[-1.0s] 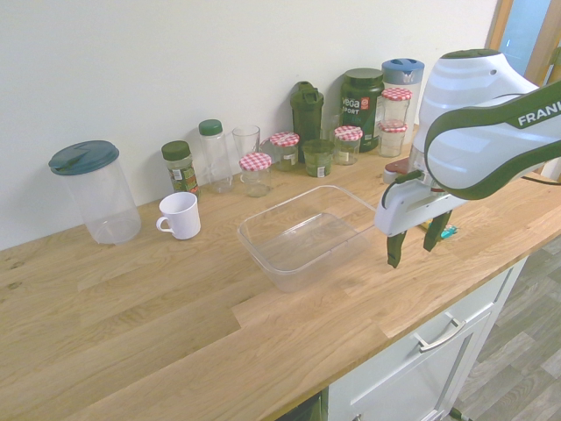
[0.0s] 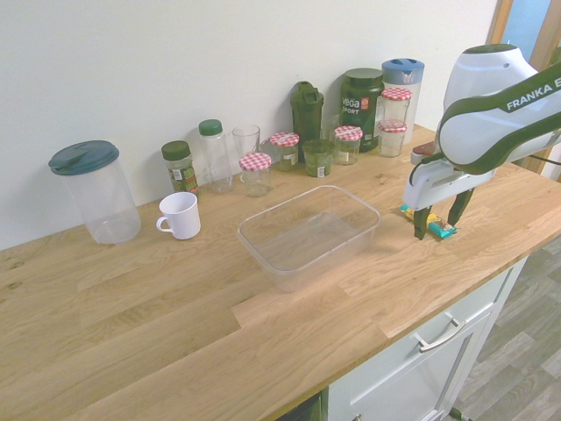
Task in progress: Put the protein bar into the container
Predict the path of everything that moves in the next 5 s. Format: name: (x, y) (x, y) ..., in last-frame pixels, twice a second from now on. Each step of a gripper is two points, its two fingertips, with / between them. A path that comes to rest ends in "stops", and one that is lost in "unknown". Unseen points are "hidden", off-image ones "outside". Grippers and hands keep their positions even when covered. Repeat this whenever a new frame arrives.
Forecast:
yellow and teal protein bar: (429, 220) (429, 220) (429, 220) (429, 220) (429, 220) (430, 219) (419, 208) (397, 189) (369, 183) (346, 196) (333, 209)
robot gripper: (420, 238)/(451, 225) (421, 227)/(451, 214) (417, 228)/(446, 215) (415, 227)/(442, 215) (415, 225)/(437, 215) (419, 223)/(436, 214) (410, 211)/(424, 204) (387, 193)/(402, 184) (359, 188)/(375, 178) (338, 202)/(352, 190) (325, 214)/(338, 202)

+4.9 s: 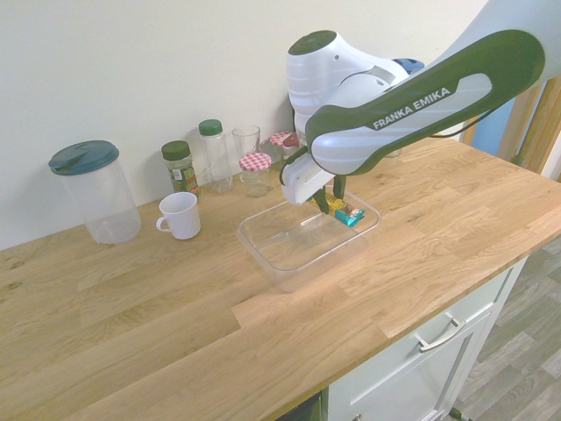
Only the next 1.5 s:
yellow and teal protein bar: (333, 207) (332, 215) (332, 223) (331, 228)

